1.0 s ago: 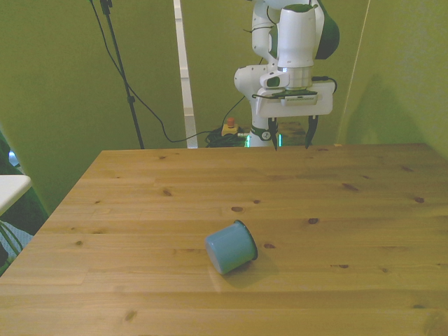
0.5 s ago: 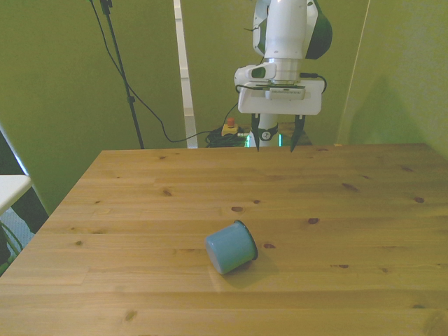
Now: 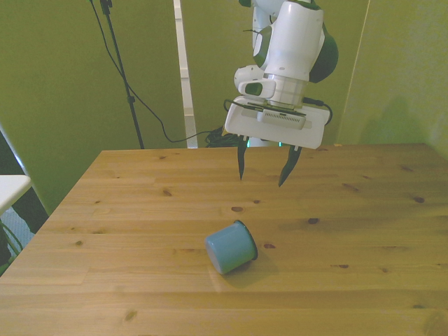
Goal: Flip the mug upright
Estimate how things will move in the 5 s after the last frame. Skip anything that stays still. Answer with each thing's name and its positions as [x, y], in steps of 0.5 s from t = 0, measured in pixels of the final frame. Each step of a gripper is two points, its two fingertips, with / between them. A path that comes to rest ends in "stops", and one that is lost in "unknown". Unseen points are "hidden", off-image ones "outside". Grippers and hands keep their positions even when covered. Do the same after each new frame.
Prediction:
blue enamel mug: [232, 247] [232, 247] [230, 248] [227, 250] [225, 251] [225, 251] [219, 251] [213, 253] [234, 227] [287, 223] [293, 227]
gripper: [241, 176]/[276, 184] [227, 189]/[260, 204] [209, 205]/[238, 228] [200, 208]/[225, 238] [197, 216]/[221, 247] [196, 222]/[216, 247] [200, 230]/[211, 243] [203, 234]/[205, 237] [223, 211]/[223, 211] [260, 220]/[260, 220] [272, 227]/[272, 227]

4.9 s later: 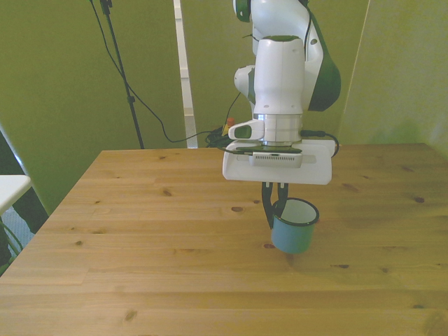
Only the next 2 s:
blue enamel mug: [294, 225] [291, 235] [293, 239] stops
gripper: [271, 225]/[271, 225] [269, 234]/[270, 234] [272, 238]/[272, 238] [272, 238]/[274, 238] [270, 200]/[295, 200]

